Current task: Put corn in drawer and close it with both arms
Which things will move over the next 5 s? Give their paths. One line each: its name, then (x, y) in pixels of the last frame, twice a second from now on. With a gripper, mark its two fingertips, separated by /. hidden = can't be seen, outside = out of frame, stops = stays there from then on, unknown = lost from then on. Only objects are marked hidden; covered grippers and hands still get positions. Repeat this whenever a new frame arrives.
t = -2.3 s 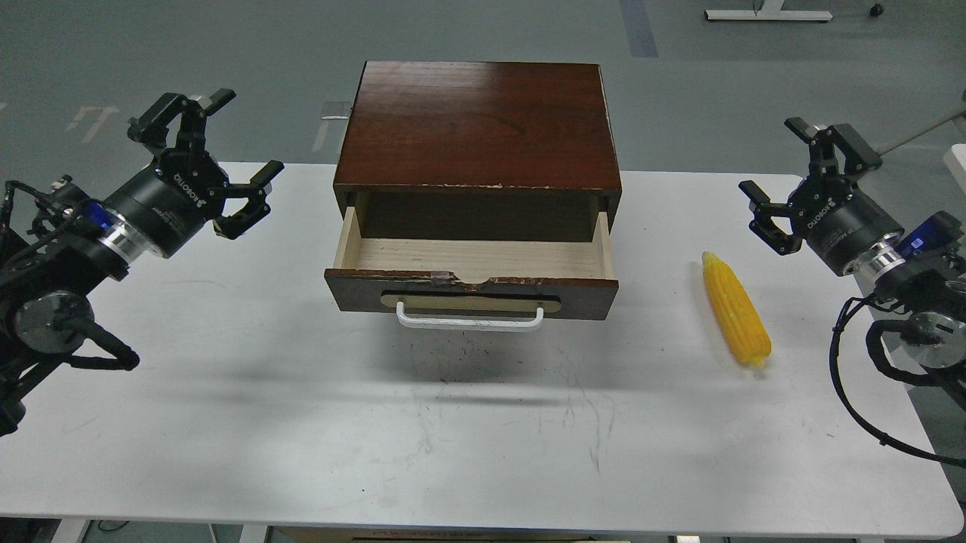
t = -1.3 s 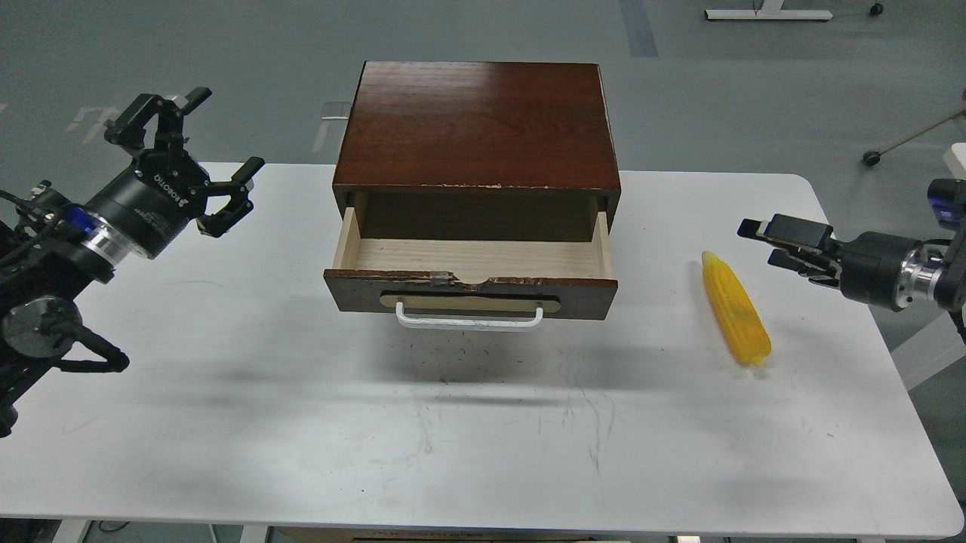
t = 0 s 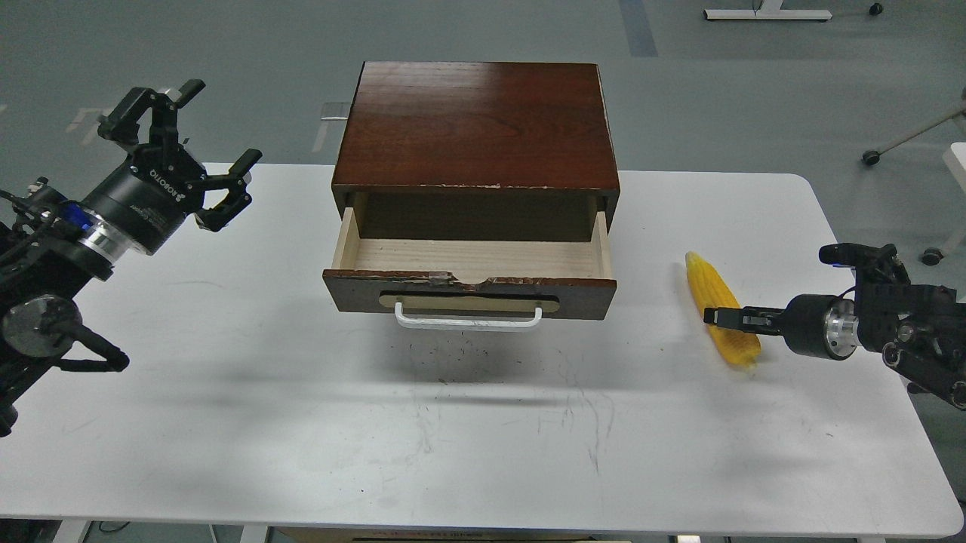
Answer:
yellow corn cob: (723, 311) (659, 247) (571, 160) (511, 179) (478, 209) (459, 232) (464, 242) stops
robot's left gripper: (188, 77)/(246, 141) (188, 72)/(247, 136) (184, 56)/(243, 123) (174, 54)/(234, 121) (161, 51)/(222, 119) (157, 50)/(218, 118) (155, 49)/(217, 117) (158, 50)/(219, 118) (172, 40)/(227, 110) (215, 45)/(254, 110) (417, 116)/(417, 116)
robot's right gripper: (713, 318)/(718, 318) (704, 217)/(708, 217) (581, 147)/(586, 144) (500, 205)/(503, 199) (472, 231)/(474, 219) (483, 263)/(493, 212) (484, 231)/(502, 167) (556, 19)/(601, 19) (732, 55)/(723, 114) (766, 133)/(731, 193) (769, 142)/(735, 202)

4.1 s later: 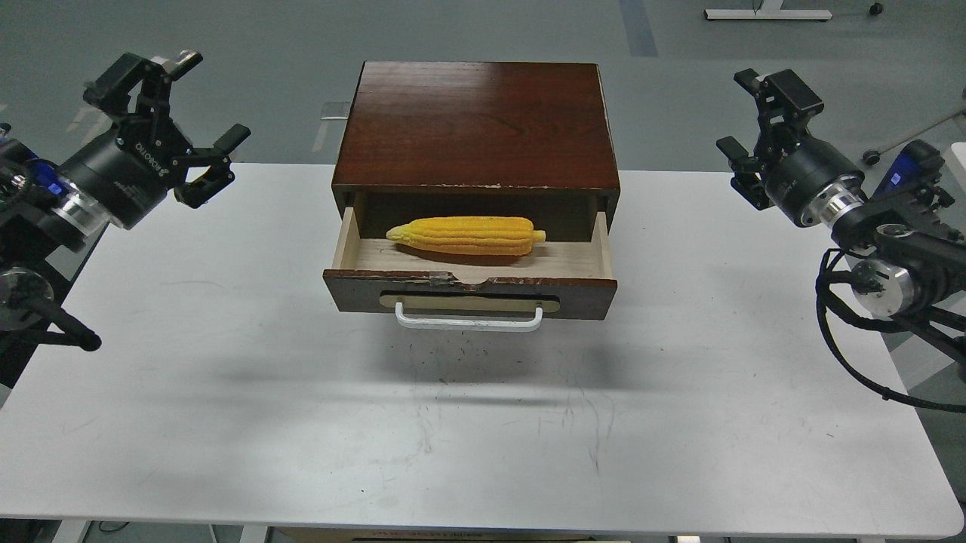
yellow corn cob: (468, 235) (468, 235) (468, 235) (468, 235) (468, 235) (468, 234) (468, 225) (468, 212) (468, 201) (468, 190) hidden
wooden drawer with white handle: (472, 259) (472, 259) (472, 259) (472, 259) (472, 259) (472, 258) (471, 249) (473, 236) (474, 225) (474, 214) (475, 204)
robot's left gripper: (190, 49)/(238, 117) (246, 41)/(271, 95) (475, 189)/(475, 189) (486, 341)/(486, 341) (460, 347)/(460, 347) (459, 340)/(459, 340) (453, 317)/(453, 317) (454, 301)/(454, 301) (447, 282)/(447, 282) (436, 264)/(436, 264) (435, 249)/(435, 249)
robot's right gripper: (748, 80)/(725, 143) (766, 140)/(731, 200) (769, 144)/(736, 203) (768, 149)/(736, 208) (774, 153)/(742, 212) (773, 160)/(741, 218) (772, 164)/(741, 222) (772, 170)/(742, 228) (773, 177)/(742, 235) stops

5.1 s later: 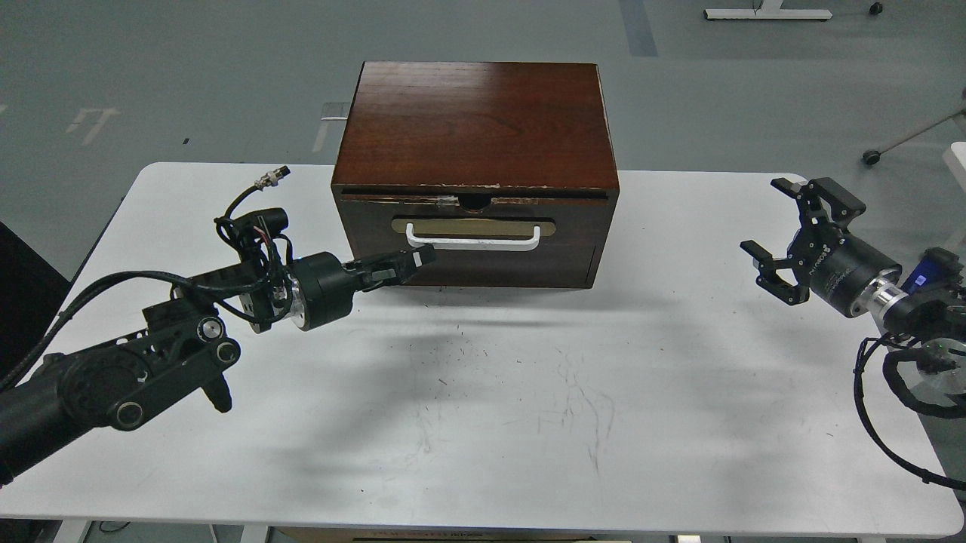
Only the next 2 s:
robot's left gripper: (434, 246)/(434, 246) (432, 237)/(432, 237) (434, 266)/(426, 268) (309, 103)/(330, 163) unknown

